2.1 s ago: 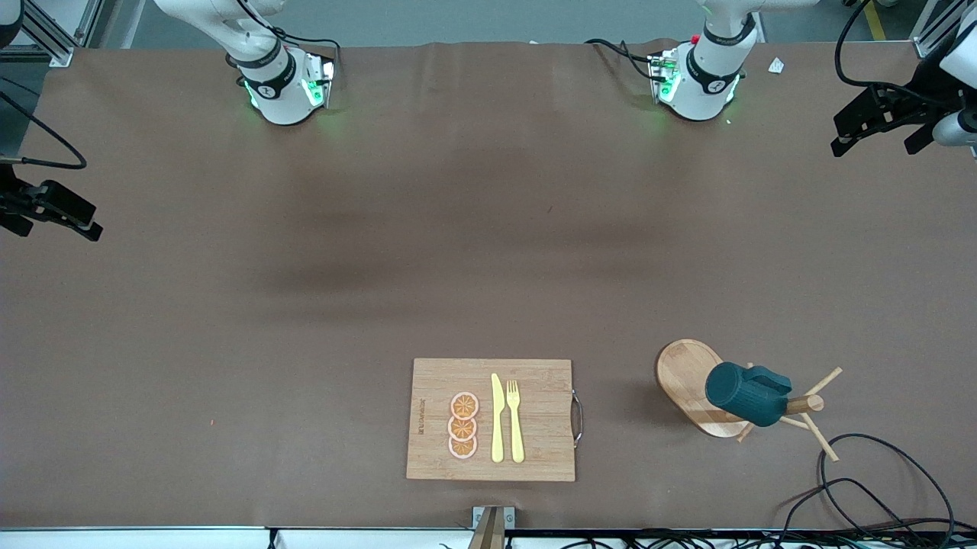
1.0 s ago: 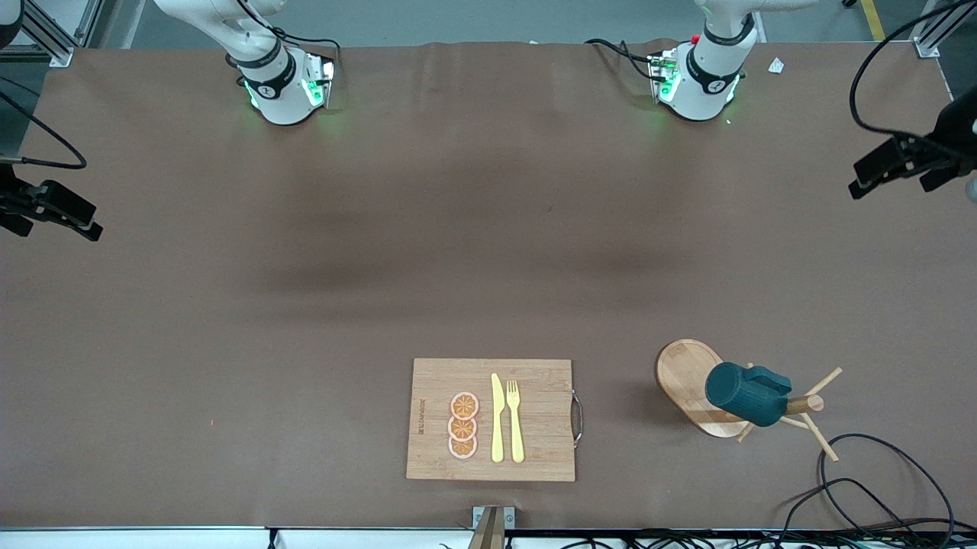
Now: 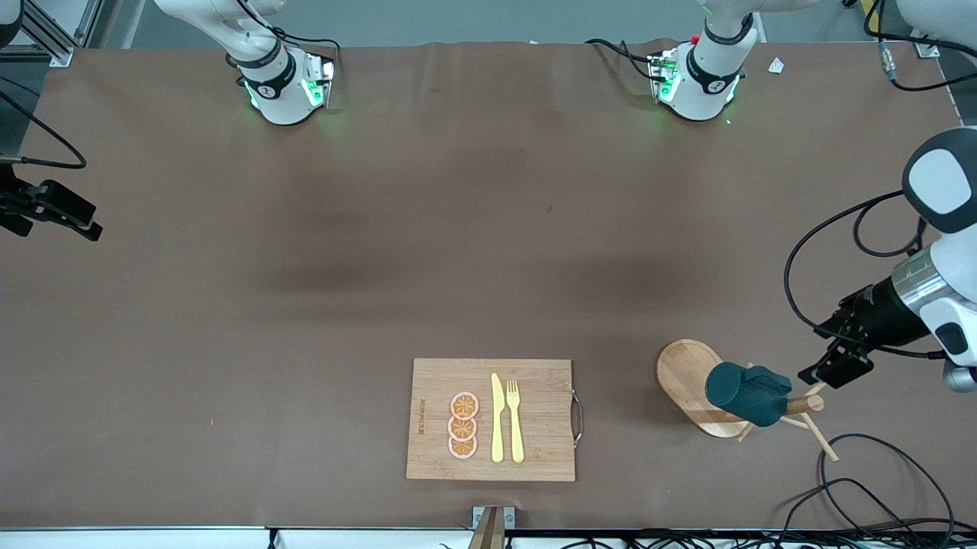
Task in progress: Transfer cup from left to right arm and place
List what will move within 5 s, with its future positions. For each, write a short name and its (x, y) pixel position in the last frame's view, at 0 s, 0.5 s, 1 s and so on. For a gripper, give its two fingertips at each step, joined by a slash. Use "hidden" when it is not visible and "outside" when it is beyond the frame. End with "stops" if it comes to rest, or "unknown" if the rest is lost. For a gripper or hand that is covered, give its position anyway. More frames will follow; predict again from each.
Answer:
teal cup: (748, 393) (748, 393) (748, 393) (748, 393) (748, 393) (749, 393) (745, 389) (679, 361) (598, 338) (534, 315) (475, 289)
robot's left gripper: (804, 379)/(817, 337) (778, 411)/(773, 362) (762, 413)/(756, 363) (750, 412)/(746, 363) (742, 411)/(739, 364) (742, 410)/(738, 368) (746, 409)/(741, 366) (683, 383)/(684, 340) (574, 344)/(596, 311) (491, 311)/(524, 290) (445, 290)/(480, 280)

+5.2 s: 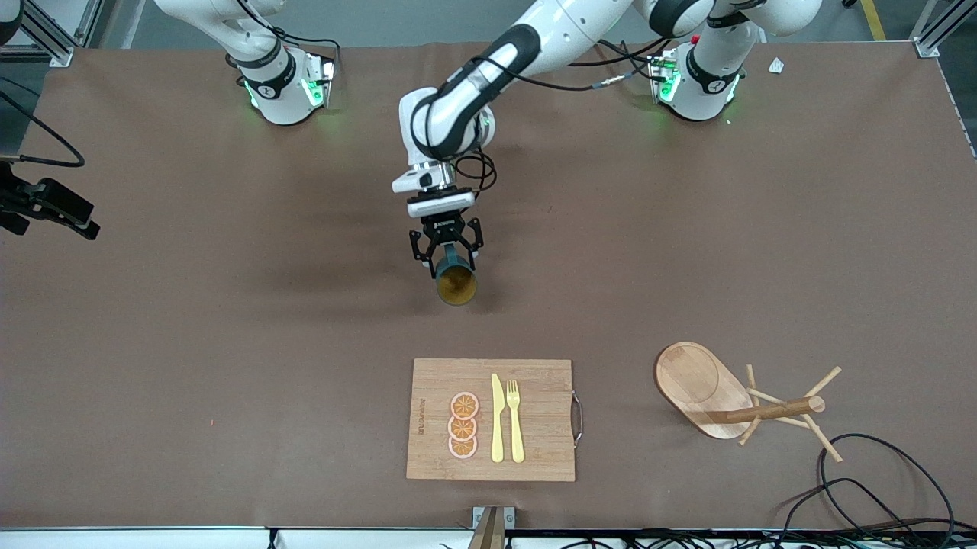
teal cup: (455, 281) (445, 270) (438, 263) stops
robot's left gripper: (435, 277)/(470, 270) (421, 261)/(455, 260) (422, 262)/(457, 264) (428, 228)/(465, 225) (448, 184)/(483, 172) (464, 184)/(497, 164) (496, 191)/(526, 159) (563, 243)/(593, 202) (611, 290)/(647, 250) (677, 317)/(723, 282) (771, 318)/(828, 295)
robot's right gripper: (27, 229)/(93, 234) (26, 229)/(91, 234) (25, 229)/(91, 234) (23, 229)/(89, 234) (66, 225)/(128, 228) (183, 254)/(231, 261) (287, 255)/(331, 265) (335, 253)/(376, 261) (380, 244)/(419, 250) (398, 254)/(428, 257) (420, 257)/(422, 257)

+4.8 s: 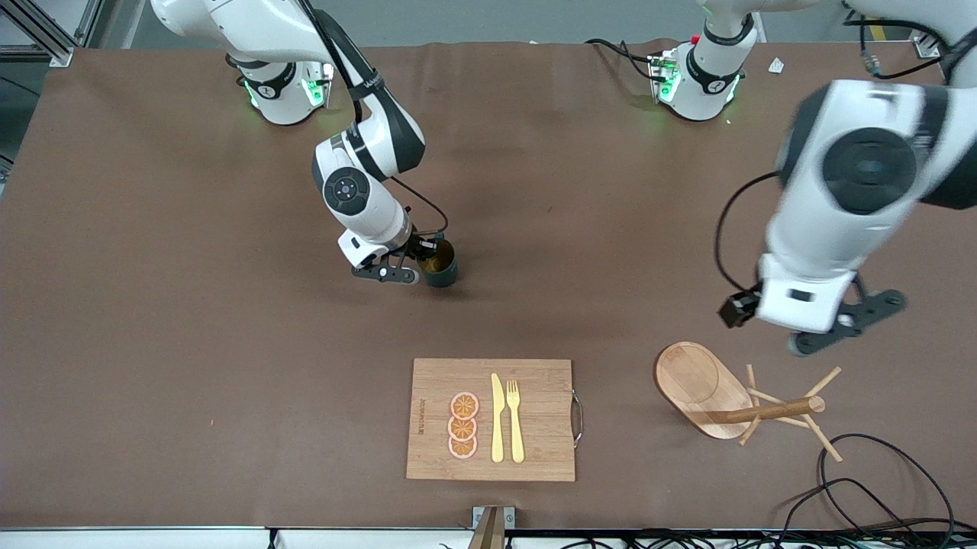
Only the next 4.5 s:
teal cup: (438, 262) (424, 271) (320, 302) (234, 317) (229, 321) (224, 325) stops
robot's left gripper: (738, 320)/(793, 293) (820, 310)/(877, 290) (854, 263)/(914, 250) (831, 213)/(893, 206) (809, 186)/(871, 181) stops
robot's right gripper: (413, 255)/(424, 256) (404, 267)/(405, 267) (290, 308)/(292, 307) (207, 326)/(208, 325) (194, 339)/(195, 337) (192, 348)/(201, 341) (130, 372)/(177, 348) (104, 311)/(163, 307) (49, 250)/(112, 255) (35, 231)/(99, 236)

